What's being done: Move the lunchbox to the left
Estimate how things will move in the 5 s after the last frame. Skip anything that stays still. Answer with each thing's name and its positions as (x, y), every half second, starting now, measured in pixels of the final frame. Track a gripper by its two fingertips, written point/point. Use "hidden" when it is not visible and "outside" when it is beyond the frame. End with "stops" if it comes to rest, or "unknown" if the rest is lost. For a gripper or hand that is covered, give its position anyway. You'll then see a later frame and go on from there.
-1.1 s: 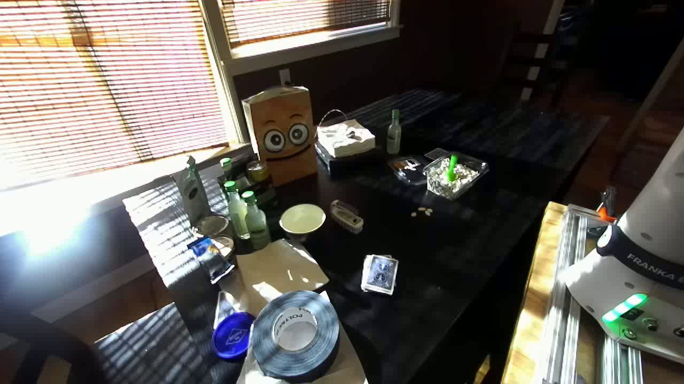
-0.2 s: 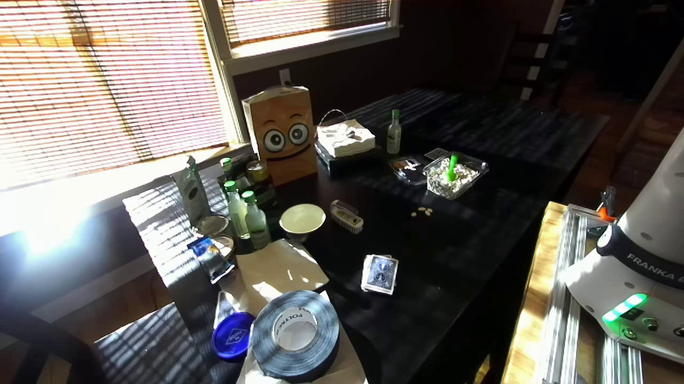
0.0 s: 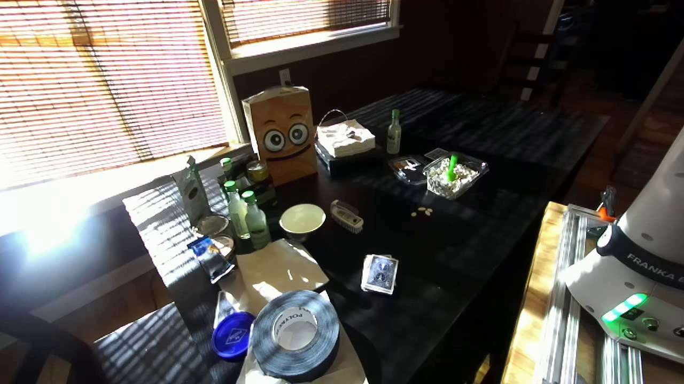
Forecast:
gripper: outside (451, 51)/(429, 58) (450, 109)/(431, 124) (455, 124)/(436, 138) (452, 145)/(430, 156) (451, 169)/(432, 181) (453, 168)/(436, 180) (445, 170)/(429, 180) (438, 179)/(431, 183) (435, 178)/(434, 179) (440, 178)/(432, 184)

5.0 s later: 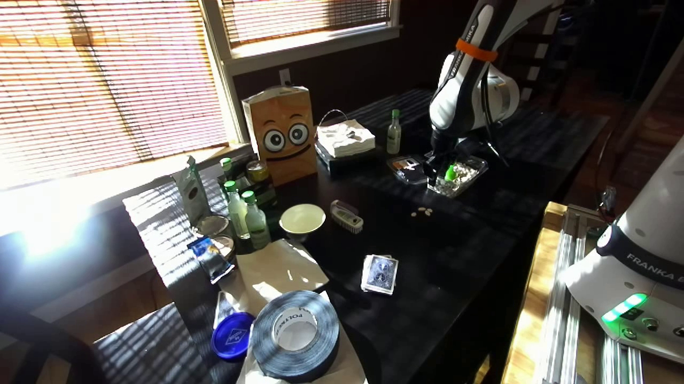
clear plastic lunchbox with seeds: (455, 174) (455, 174) (452, 172) (437, 166) (428, 172) (414, 176) (380, 181) (360, 183) (362, 179) stops
green plastic scoop: (451, 171) (450, 173) (447, 170) (434, 162) (426, 169) (414, 172) (381, 174) (362, 176) (366, 171) stops
gripper: (440, 178)/(432, 184) (438, 181)/(436, 183) (435, 177)/(434, 177) (423, 162)/(422, 163) (414, 170)/(414, 171) (403, 180)/(402, 181) (363, 179)/(362, 180) (346, 184)/(345, 185) (343, 177)/(342, 178) (342, 165)/(329, 174) (359, 150)/(335, 163)

